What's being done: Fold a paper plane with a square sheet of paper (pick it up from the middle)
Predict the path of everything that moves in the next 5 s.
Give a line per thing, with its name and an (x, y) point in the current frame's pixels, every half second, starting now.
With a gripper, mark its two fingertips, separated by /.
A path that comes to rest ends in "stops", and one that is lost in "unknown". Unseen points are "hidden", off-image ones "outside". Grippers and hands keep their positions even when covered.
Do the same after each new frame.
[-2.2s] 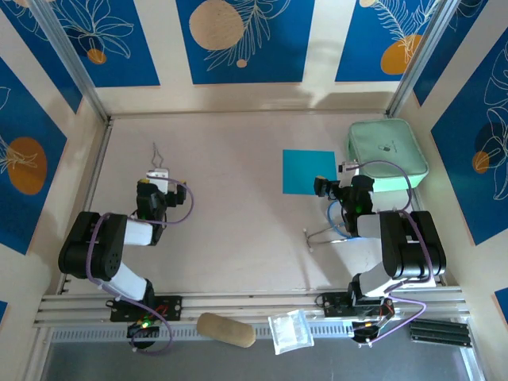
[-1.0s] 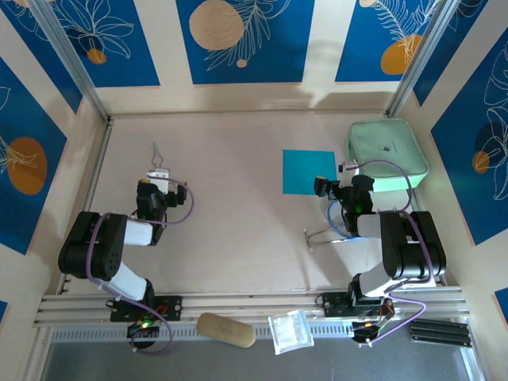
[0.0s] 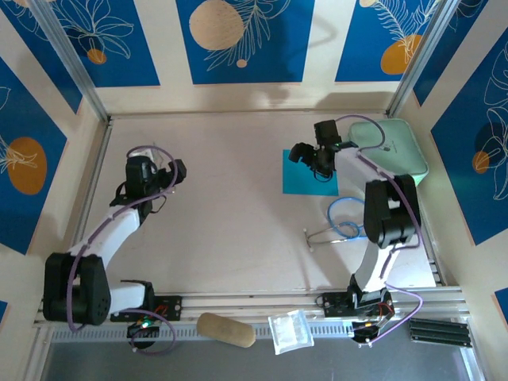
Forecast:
teal paper sheet: (310, 172) (310, 172) (282, 187) (256, 208) (256, 208) (251, 211) (240, 220) (234, 225) stops
robot's left gripper: (154, 175)/(178, 165) (168, 181)/(189, 169) (172, 183)/(192, 170) (182, 185)/(204, 172) (234, 198)/(259, 193) (241, 207)/(263, 207) (221, 220)/(244, 226) (224, 215)/(251, 218) (225, 222)/(248, 225) (226, 222)/(248, 225) (229, 222)/(242, 223)
robot's right gripper: (296, 158)/(317, 168) (296, 164)/(316, 174) (260, 181)/(280, 195) (255, 172)/(275, 187) (295, 157)/(316, 172) (298, 156)/(319, 170) (297, 156)/(318, 170) (297, 157)/(319, 170) stops

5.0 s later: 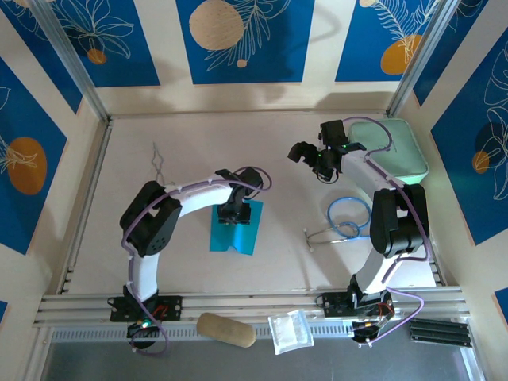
teal paper sheet: (235, 225) (242, 213) (245, 210) (244, 212) (243, 213) stops
robot's left gripper: (229, 222)/(242, 223) (241, 197)/(248, 194) (236, 208)/(242, 206) (232, 212)/(237, 210) (232, 213)/(237, 210) (224, 217)/(235, 213) (223, 218)/(232, 214) stops
robot's right gripper: (294, 158)/(316, 171) (287, 156)/(305, 169) (263, 178)/(275, 185) (252, 200)/(256, 202) (251, 205)/(253, 206) (250, 205)/(253, 206) (256, 187)/(263, 190) (264, 186)/(271, 189) (264, 186)/(271, 190) (259, 191)/(265, 194) (257, 194)/(262, 197)

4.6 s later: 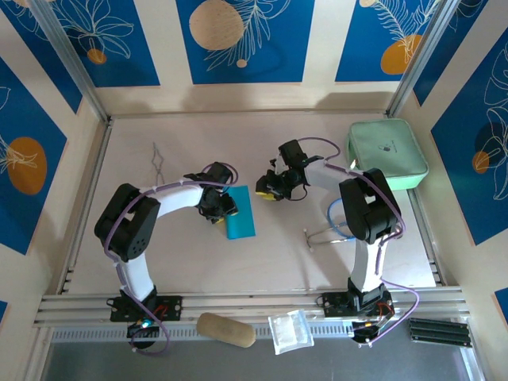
robot's left gripper: (223, 221)/(233, 216) (223, 221)/(232, 217) (223, 221)/(233, 217) (223, 222)/(232, 217) (223, 220)/(233, 216) (225, 201)/(235, 196) (239, 207)/(242, 205) (234, 212)/(236, 211) (229, 214)/(231, 213) (226, 207)/(229, 205) (236, 221)/(239, 220)
robot's right gripper: (258, 193)/(264, 196) (256, 195)/(262, 197) (250, 198)/(255, 201) (245, 205)/(247, 206) (248, 209)/(249, 210) stops

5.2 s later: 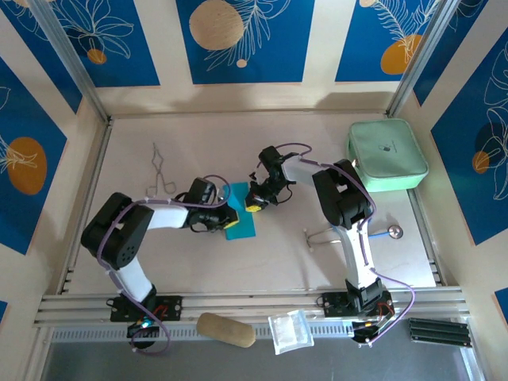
robot's left gripper: (235, 222)/(237, 220) (229, 219)/(230, 217) (229, 220)/(231, 218) (223, 224)/(225, 222) (234, 231)/(236, 229) (225, 243)/(226, 242) (231, 207)/(232, 206) (229, 205)/(230, 204) (216, 204)/(217, 204) (232, 199)/(233, 198) (223, 198)/(224, 198)

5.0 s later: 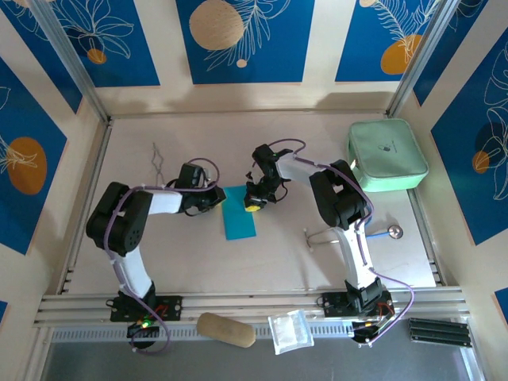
teal paper sheet: (238, 213) (238, 213) (238, 213) (241, 210) (243, 208) (246, 206) stops
robot's left gripper: (223, 198)/(224, 198) (225, 194)/(226, 193) (227, 193)/(228, 192) (208, 189)/(209, 188) (222, 189)/(225, 187) (233, 196)/(234, 195) (232, 196)/(233, 195) (229, 195)/(231, 194) (232, 188)/(236, 185) (235, 196)/(241, 192) (233, 202)/(237, 198)
robot's right gripper: (251, 212)/(251, 212) (251, 212)/(251, 212) (251, 211)/(251, 211) (252, 209)/(252, 209) (255, 205)/(255, 205) (252, 194)/(252, 194) (238, 205)/(238, 205) (240, 212)/(240, 212) (251, 201)/(253, 202) (267, 197)/(277, 202) (262, 205)/(271, 209)

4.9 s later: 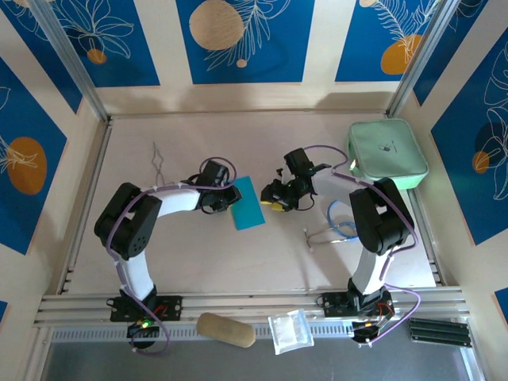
robot's right gripper: (263, 202)/(272, 207) (261, 218)/(269, 220) (260, 219)/(268, 221) (259, 215)/(263, 217) (262, 215)/(263, 215) (264, 214)/(264, 214) (253, 210)/(253, 210) (251, 210)/(251, 210) stops

